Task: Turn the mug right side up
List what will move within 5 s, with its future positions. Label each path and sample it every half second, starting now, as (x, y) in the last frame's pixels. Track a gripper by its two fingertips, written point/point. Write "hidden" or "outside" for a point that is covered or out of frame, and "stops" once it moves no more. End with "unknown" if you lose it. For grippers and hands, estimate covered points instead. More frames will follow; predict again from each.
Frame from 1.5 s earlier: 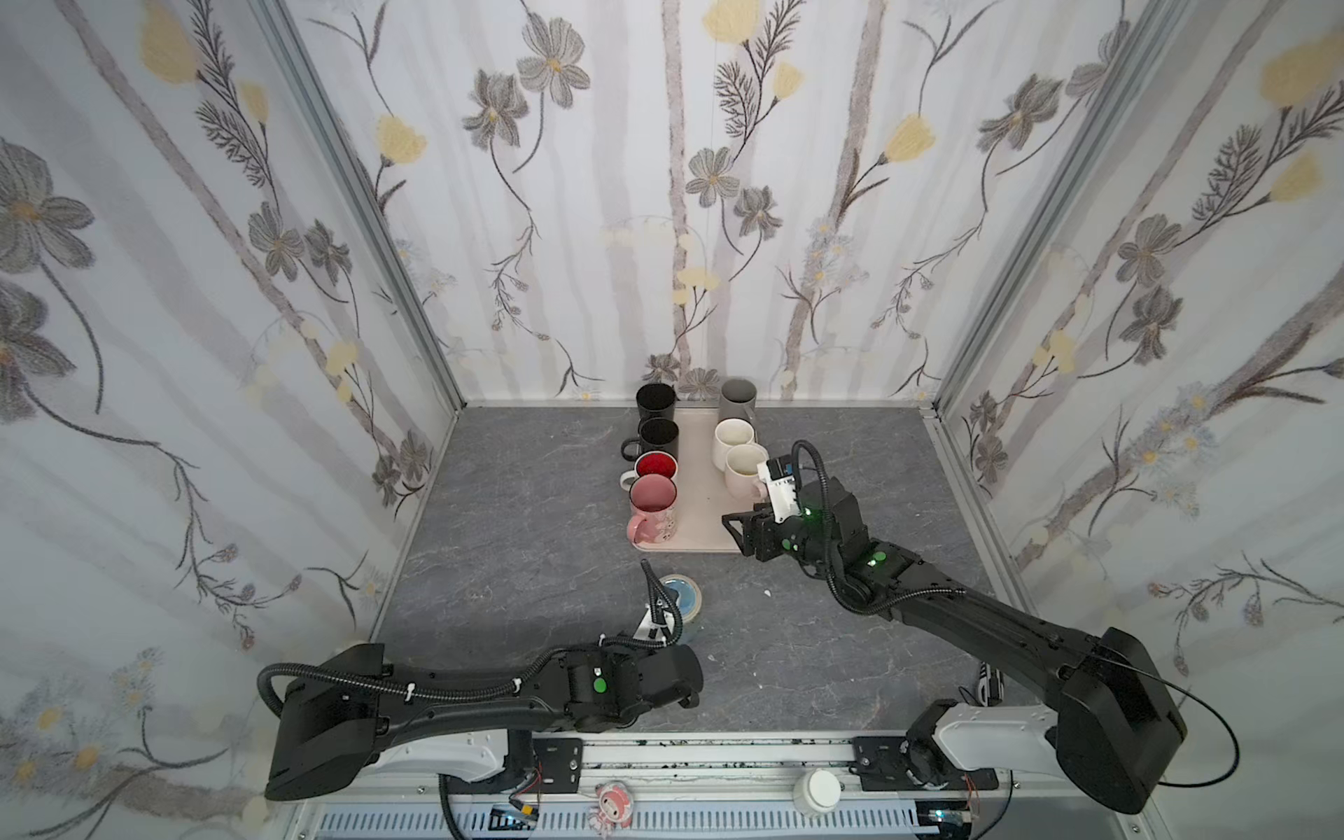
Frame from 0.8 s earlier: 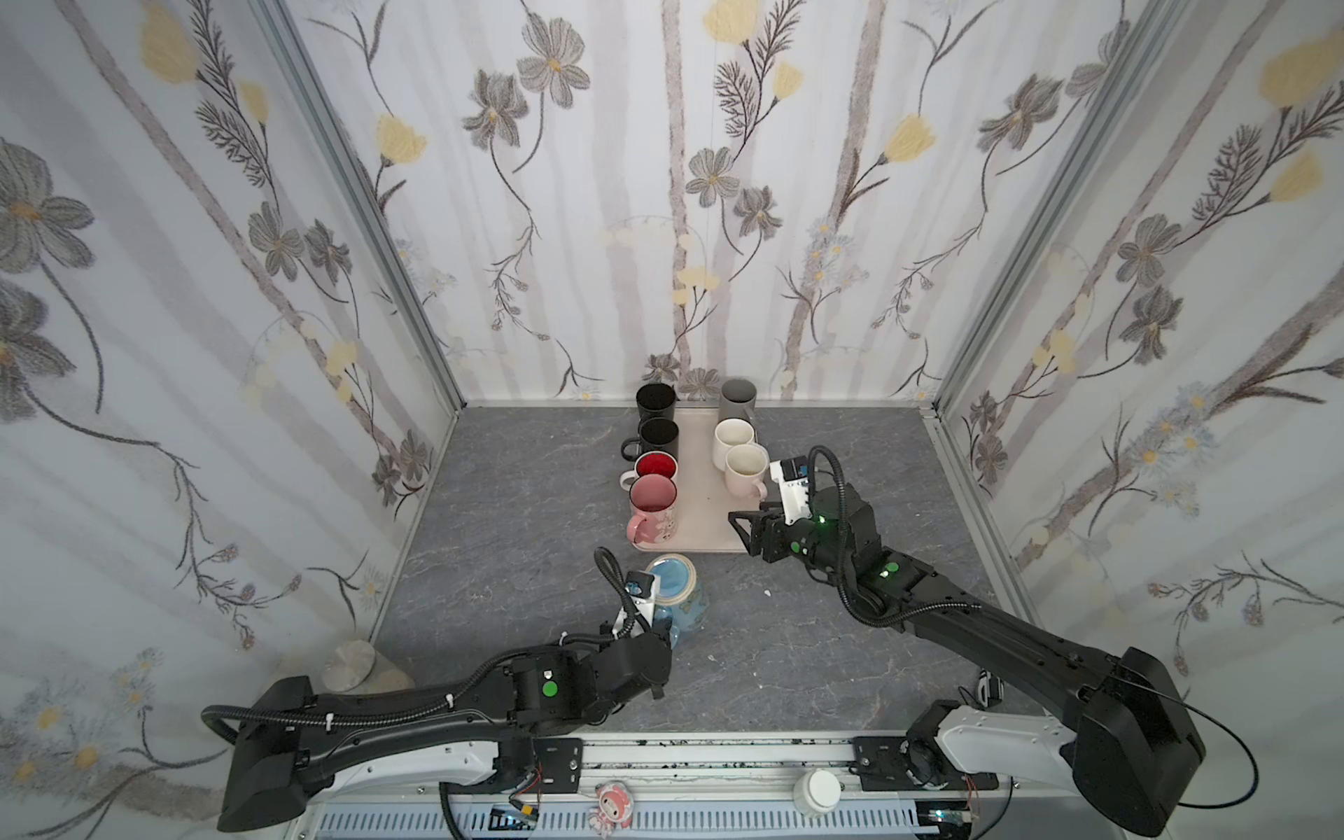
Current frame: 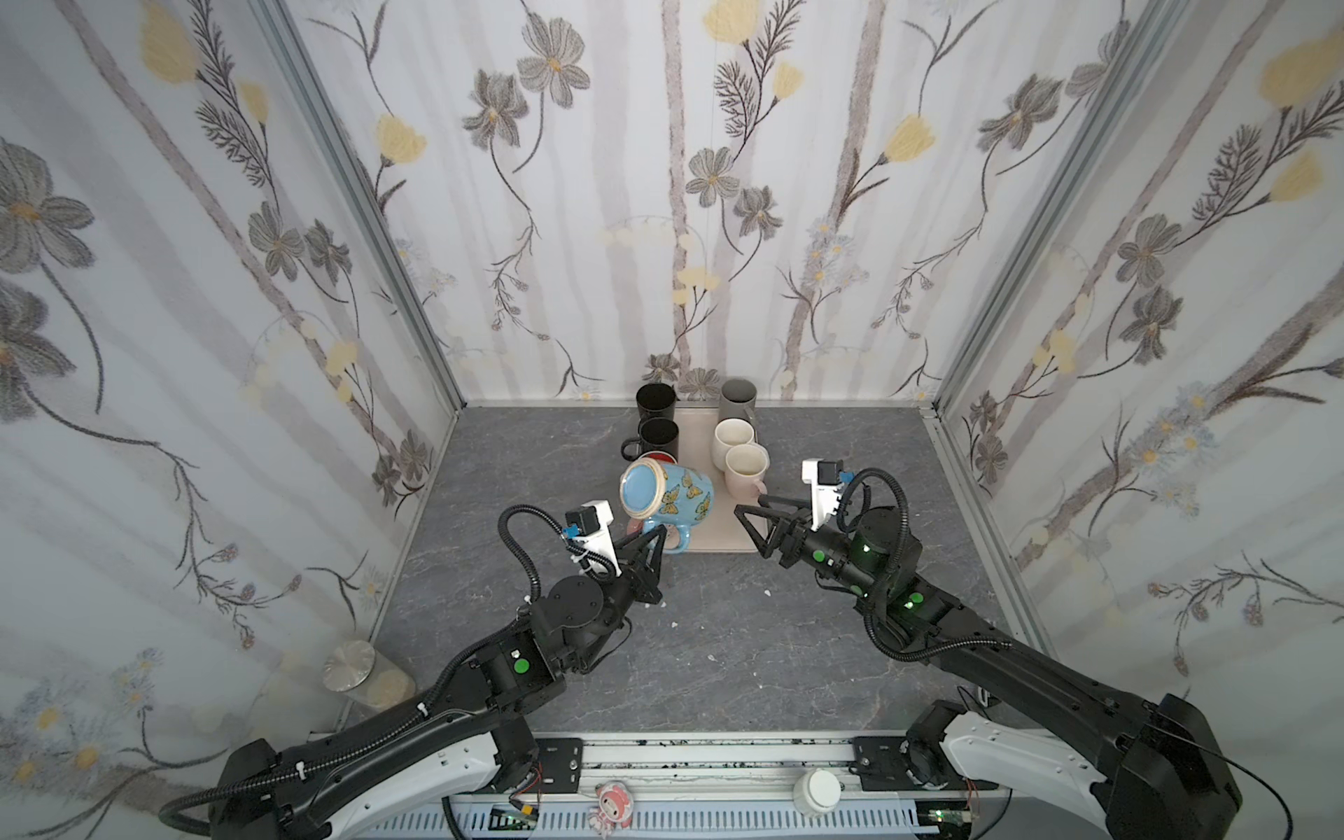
blue butterfly mug with yellow interior: (666, 493) (673, 479) (681, 466) (689, 451) (694, 448) (695, 452) (718, 464) (746, 477) (741, 500) stops
left gripper: (655, 529)/(666, 529) (662, 516)/(672, 515) (668, 503)/(678, 501) (674, 489)/(685, 487) (677, 488)/(688, 486) (673, 489)/(685, 487) (647, 495)/(666, 492) (615, 502)/(643, 498) (611, 508)/(643, 502) stops
right gripper: (735, 508)/(760, 498) (723, 501)/(744, 493) (711, 494)/(728, 488) (699, 487)/(712, 483) (696, 486)/(706, 481) (697, 490)/(707, 484) (721, 500)/(730, 493) (750, 510)/(758, 504) (746, 523)/(756, 519) stops

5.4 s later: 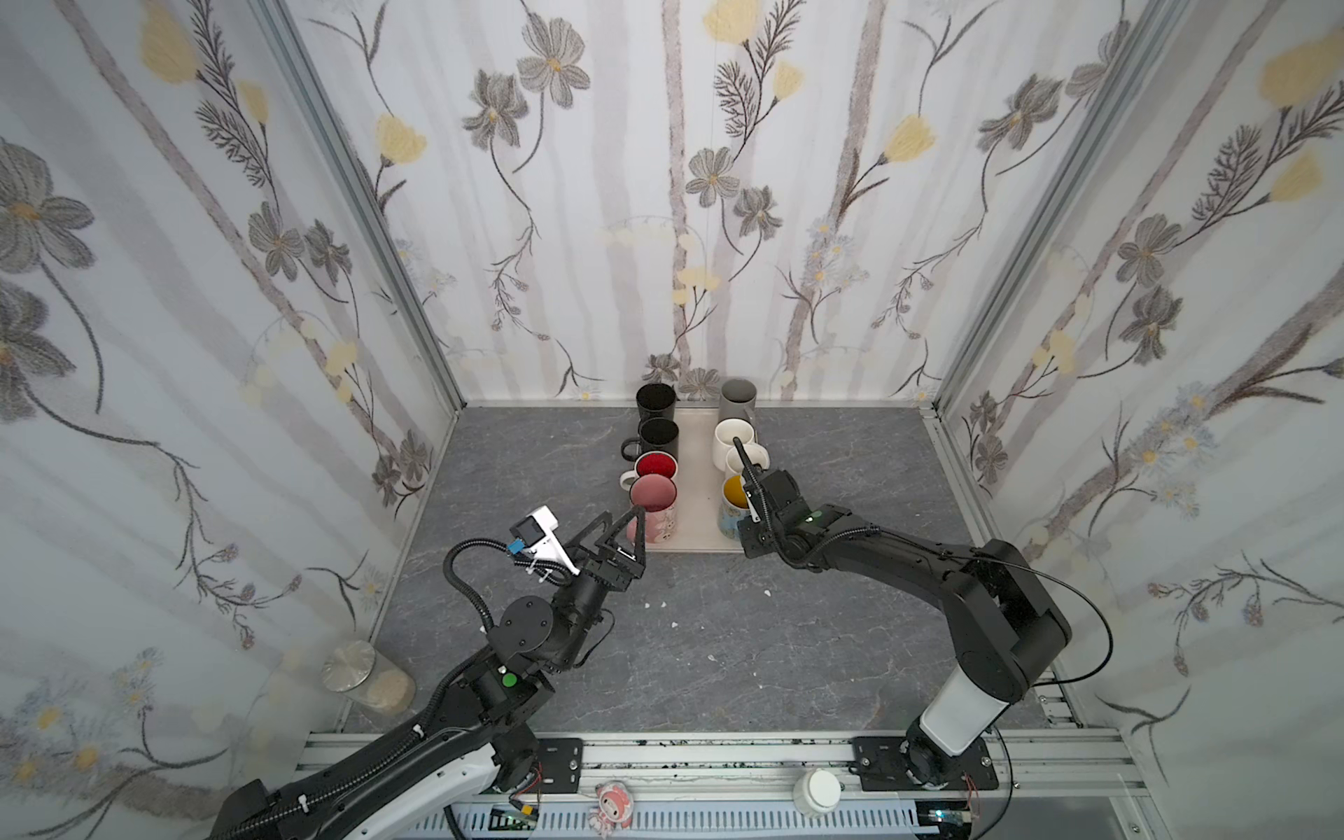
left gripper: (605, 514)/(641, 506) (605, 514)/(641, 506) (603, 514)/(639, 506) (612, 487)/(632, 471) (533, 462)/(562, 441) (516, 489)/(548, 474) (507, 514)/(543, 504) stops
right gripper: (737, 529)/(750, 525) (741, 531)/(754, 525) (749, 521)/(768, 513) (763, 519)/(773, 501) (776, 530)/(783, 494) (785, 532)/(792, 492) (792, 533)/(801, 491) (801, 535)/(811, 494) (819, 531)/(833, 491) (835, 529)/(851, 490) (848, 538)/(862, 502)

